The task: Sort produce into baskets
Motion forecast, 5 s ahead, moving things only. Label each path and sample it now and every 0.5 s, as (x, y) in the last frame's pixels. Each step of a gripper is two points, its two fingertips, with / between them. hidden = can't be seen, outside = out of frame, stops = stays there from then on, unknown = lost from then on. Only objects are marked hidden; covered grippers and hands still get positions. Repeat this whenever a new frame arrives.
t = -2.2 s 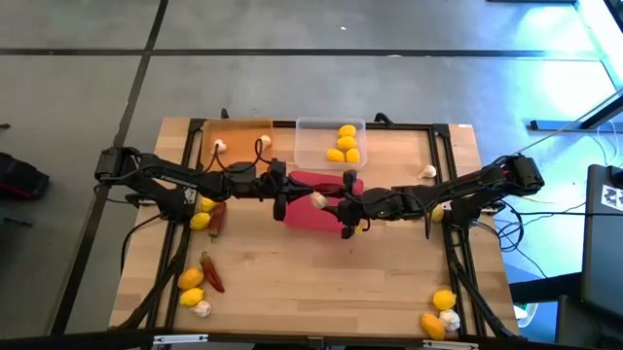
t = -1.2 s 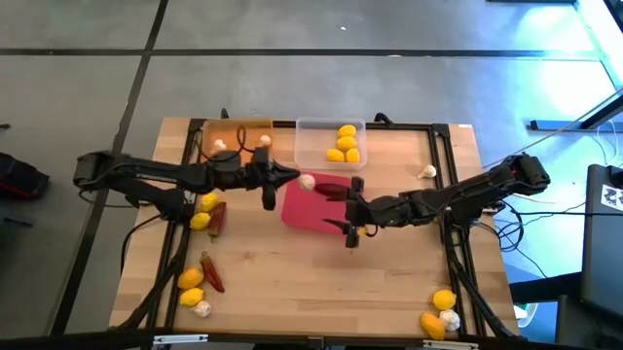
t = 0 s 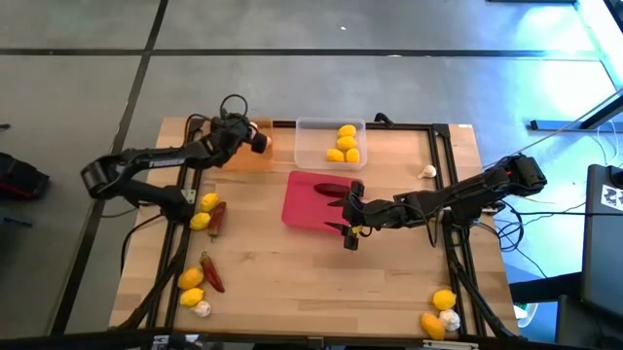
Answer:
white garlic bulb: (250, 128) hidden hidden hidden hidden hidden (246, 142) stops
robot's left gripper: (248, 123)/(249, 123) (255, 122)/(256, 123) (262, 126)/(263, 127) (260, 127)/(266, 129) (253, 121)/(261, 126) (266, 133)/(272, 139) (277, 154)/(282, 161) stops
robot's right gripper: (325, 222)/(328, 206) (326, 222)/(328, 206) (326, 222)/(328, 206) (326, 222)/(328, 206) (326, 223)/(328, 206) (331, 218)/(334, 201) (372, 185)/(379, 171) (390, 175)/(397, 163) (415, 180)/(417, 167) (417, 181)/(418, 167) (423, 180)/(423, 167)

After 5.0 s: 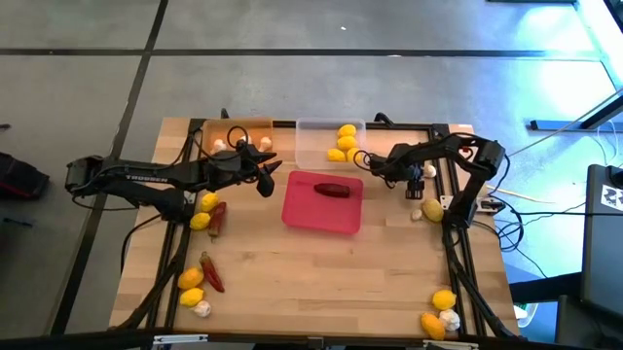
white garlic bulb: (428, 172) (429, 172) (429, 173) hidden hidden (350, 178) (344, 182) (333, 189) (322, 195) (321, 197) (319, 199)
robot's left gripper: (277, 155)/(282, 162) (277, 155)/(282, 162) (277, 155)/(282, 162) (277, 155)/(282, 162) (279, 159)/(283, 166) (283, 163)/(286, 171) (298, 170)/(301, 179) (316, 192)/(316, 202) (321, 190)/(321, 200) stops
robot's right gripper: (423, 180)/(423, 167) (423, 175)/(423, 169) (423, 174)/(423, 171) (419, 169)/(420, 166) (399, 162)/(400, 159) (358, 173)/(359, 170) (339, 189)/(339, 185) (323, 194)/(324, 190) (321, 198)/(321, 194) stops

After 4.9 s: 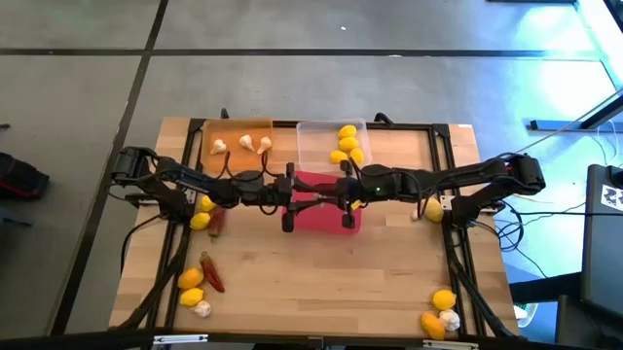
white garlic bulb: (319, 199) (319, 200) (319, 201) (318, 201) (314, 198) (299, 177) (278, 145) hidden hidden hidden hidden
robot's left gripper: (321, 192)/(321, 202) (321, 193)/(321, 202) (321, 197)/(321, 198) (321, 198)/(321, 198) (319, 196)/(319, 196) (305, 171)/(305, 171) (277, 130)/(278, 131) (269, 118)/(269, 118) (265, 118)/(265, 118) (258, 117)/(258, 117) (255, 121)/(256, 121)
robot's right gripper: (318, 199)/(318, 195) (317, 199)/(317, 195) (317, 199)/(317, 195) (317, 199)/(317, 194) (325, 203)/(324, 190) (352, 211)/(353, 199) (348, 231)/(347, 218) stops

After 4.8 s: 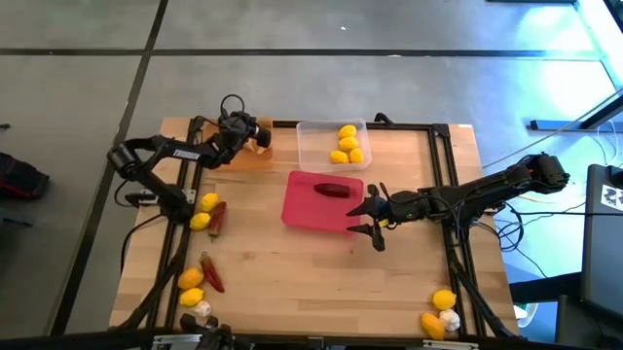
robot's left gripper: (255, 118)/(256, 119) (256, 125)/(256, 125) (254, 122)/(259, 125) (255, 118)/(261, 122) (262, 135)/(268, 140) (269, 150)/(274, 155) (269, 150)/(273, 155) (269, 150)/(273, 155) (269, 150)/(273, 155) (271, 153)/(276, 159) (282, 166)/(285, 172)
robot's right gripper: (347, 228)/(346, 215) (347, 228)/(346, 215) (347, 228)/(346, 215) (348, 226)/(349, 212) (375, 219)/(379, 203) (409, 220)/(416, 207) (412, 220)/(421, 209) (414, 220)/(422, 208) (416, 218)/(422, 210) (402, 214)/(405, 208) (364, 202)/(366, 196)

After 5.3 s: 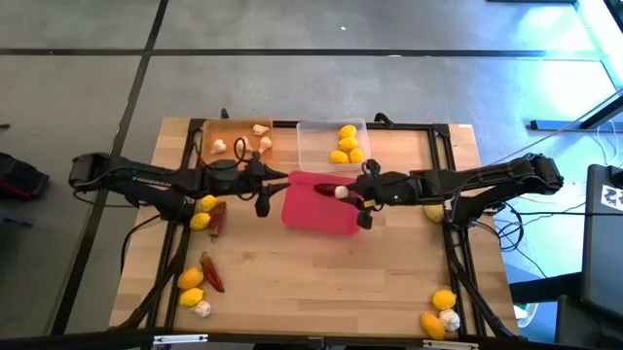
white garlic bulb: (342, 193) (326, 195) (316, 199) (314, 200) (314, 201) (314, 199) (304, 180) (284, 150) (262, 131) hidden hidden
robot's left gripper: (289, 177)/(290, 184) (299, 188)/(300, 196) (311, 200)/(310, 208) (315, 201)/(314, 209) (314, 205)/(314, 205) (315, 204)/(315, 204) (308, 189)/(309, 190) (285, 155)/(285, 155) (259, 135)/(260, 136) (252, 135)/(253, 136) (252, 139)/(253, 139)
robot's right gripper: (340, 197)/(342, 189) (325, 200)/(326, 192) (314, 205)/(314, 197) (314, 206)/(314, 198) (314, 208)/(314, 200) (316, 212)/(317, 198) (330, 224)/(330, 209) (328, 238)/(327, 223) stops

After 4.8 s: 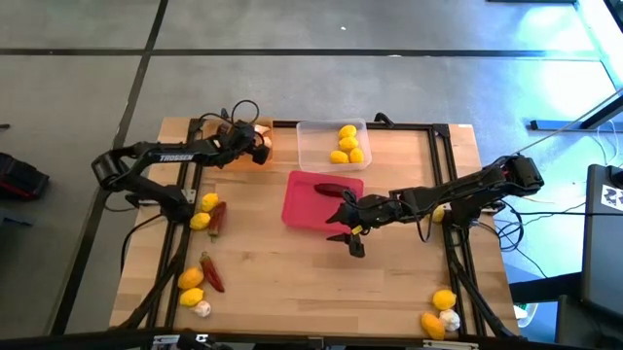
robot's left gripper: (252, 138)/(253, 138) (252, 140)/(252, 141) (249, 138)/(255, 142) (258, 135)/(263, 140) (267, 147)/(272, 152) (270, 152)/(275, 157) stops
robot's right gripper: (327, 239)/(326, 224) (328, 239)/(326, 224) (328, 239)/(326, 224) (336, 229)/(337, 214) (388, 199)/(395, 186) (401, 200)/(411, 186) (412, 201)/(426, 188) (426, 208)/(439, 195) (430, 211)/(441, 197) (420, 216)/(432, 204) (425, 219)/(435, 208)

